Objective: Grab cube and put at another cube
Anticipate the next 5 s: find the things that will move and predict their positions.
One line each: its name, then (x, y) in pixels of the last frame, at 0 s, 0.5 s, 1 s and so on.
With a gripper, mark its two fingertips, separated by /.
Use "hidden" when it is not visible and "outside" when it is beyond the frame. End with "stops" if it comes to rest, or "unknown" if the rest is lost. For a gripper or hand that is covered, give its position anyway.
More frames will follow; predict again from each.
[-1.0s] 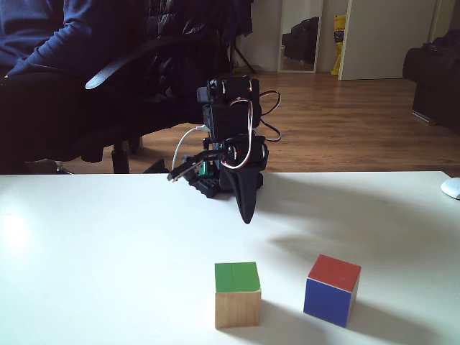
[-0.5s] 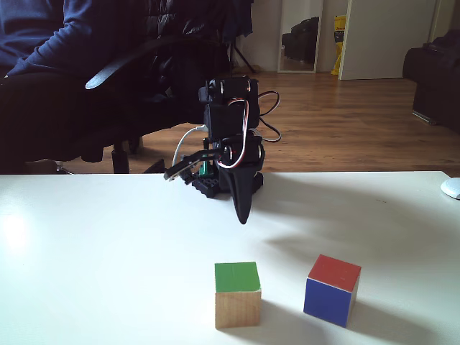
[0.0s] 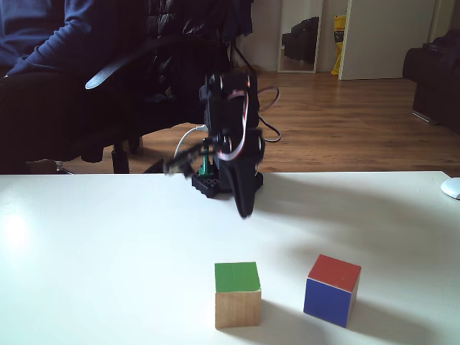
wooden cube with green top: (238, 295) (238, 295) (238, 295) (238, 295) (238, 295) (238, 295) (239, 289) (241, 282) (243, 274) (299, 233) (353, 199)
gripper: (247, 218)/(249, 216) (252, 214)/(253, 216) (263, 227)/(264, 237) (249, 236)/(246, 256) (246, 262)/(244, 295) (242, 283)/(240, 323) (232, 302)/(228, 344) (232, 303)/(228, 334) (229, 292)/(223, 321) (303, 217)/(312, 231) (345, 215)/(360, 228)

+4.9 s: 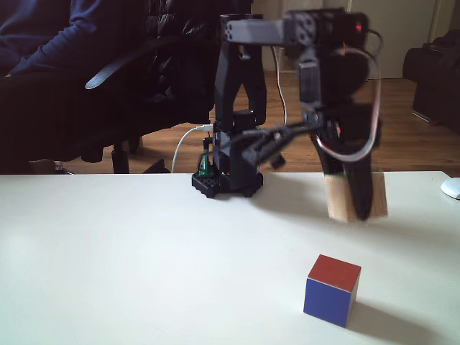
wooden cube with green top: (355, 193) (346, 225) (339, 246) (341, 247) stops
gripper: (343, 206)/(359, 219) (342, 243)/(355, 263) (324, 253)/(334, 275) (330, 252)/(342, 275) (328, 249)/(347, 286) (331, 210)/(351, 245) (315, 177)/(334, 178) (269, 217)/(271, 216) (260, 223)/(260, 223) (252, 219)/(252, 219) (243, 220)/(243, 220)

